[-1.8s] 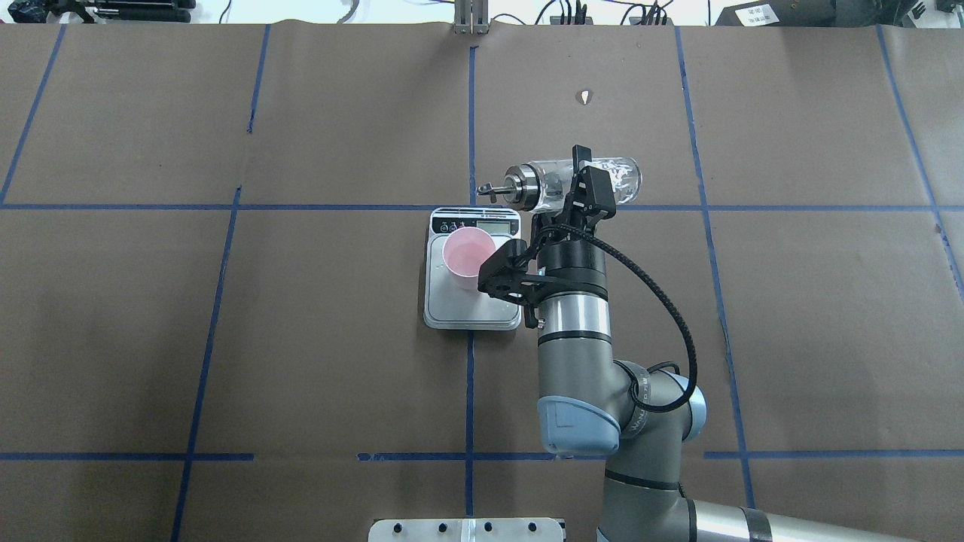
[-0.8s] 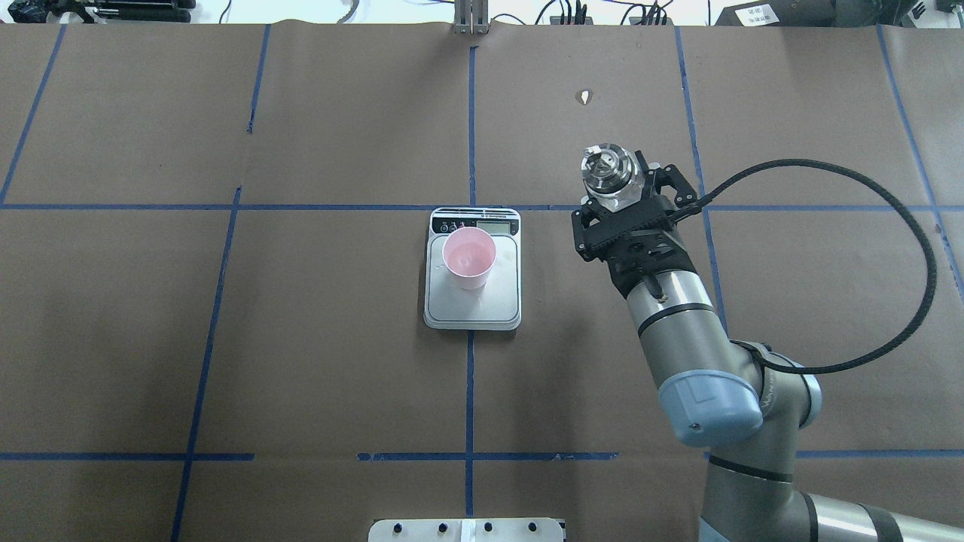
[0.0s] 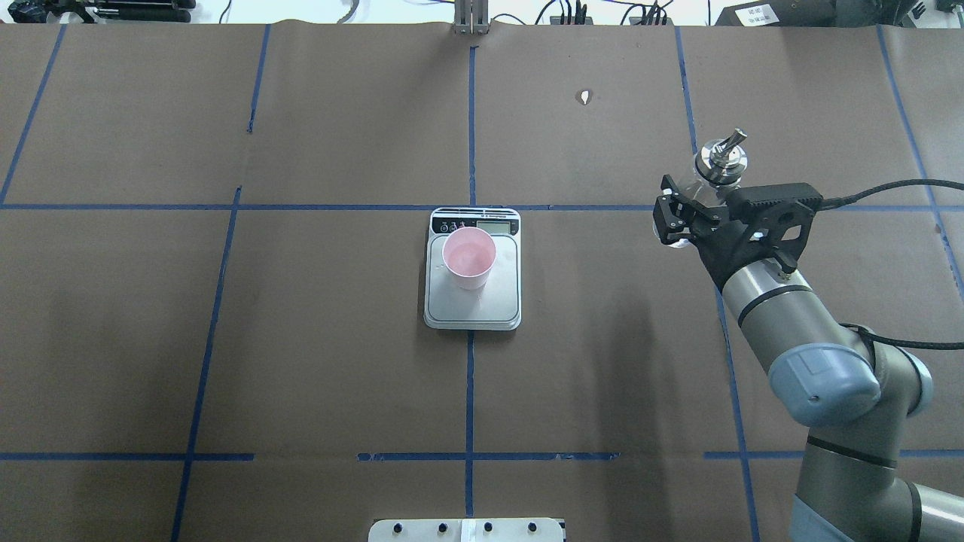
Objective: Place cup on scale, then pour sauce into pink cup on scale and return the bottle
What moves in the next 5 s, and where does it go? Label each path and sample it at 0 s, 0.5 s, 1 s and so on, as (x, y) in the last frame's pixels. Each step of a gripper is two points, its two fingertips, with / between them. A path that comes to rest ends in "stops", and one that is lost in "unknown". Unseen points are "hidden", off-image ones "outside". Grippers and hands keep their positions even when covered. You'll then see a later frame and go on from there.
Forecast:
clear glass sauce bottle with metal spout: (703, 188) (746, 202) (756, 216) (749, 223) (743, 229) (740, 232) (737, 234) (733, 238) (731, 241) stops
robot's right gripper: (666, 181)/(710, 178) (716, 193)/(759, 192) (728, 202)/(767, 202) (723, 209)/(763, 208) (711, 215)/(751, 214) (710, 217)/(750, 214) (708, 219)/(748, 215) (705, 223)/(745, 219) (702, 228)/(742, 223) stops

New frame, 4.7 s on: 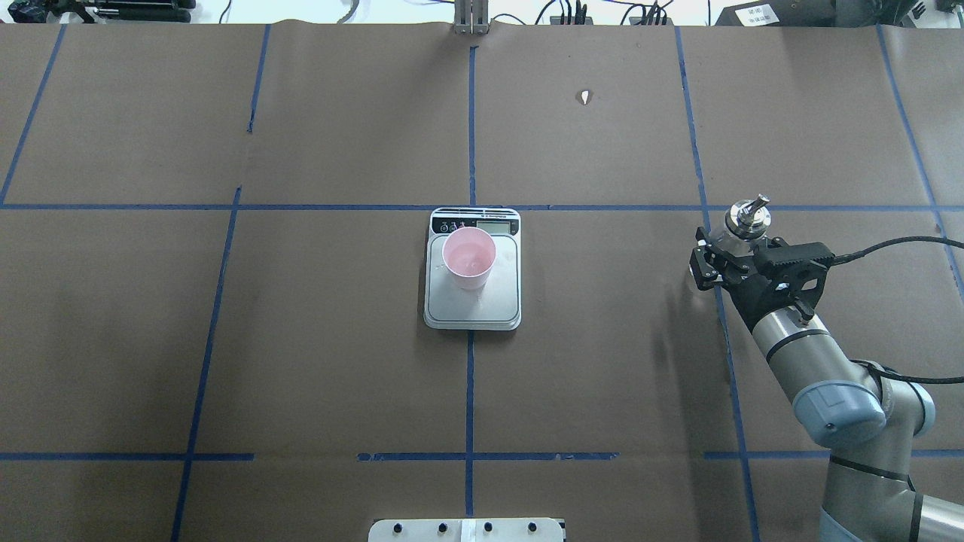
robot's right gripper: (699, 231)/(738, 226) (693, 239)/(749, 229) (689, 237)/(746, 226) (691, 234)/(748, 223) (700, 240)/(757, 229) (702, 250)/(760, 238) (717, 268)/(775, 255) (731, 290)/(790, 274) (756, 290)/(818, 272) (763, 275)/(826, 257) (810, 235)/(870, 218)

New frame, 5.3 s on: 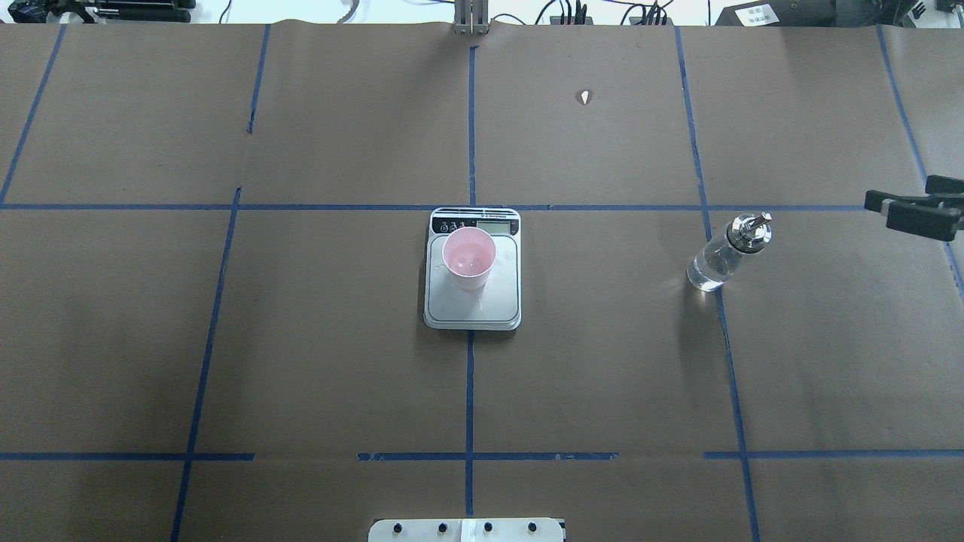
robot's right gripper: (866, 199)/(922, 185) (941, 185)/outside (960, 208)/outside outside outside outside outside outside outside outside outside

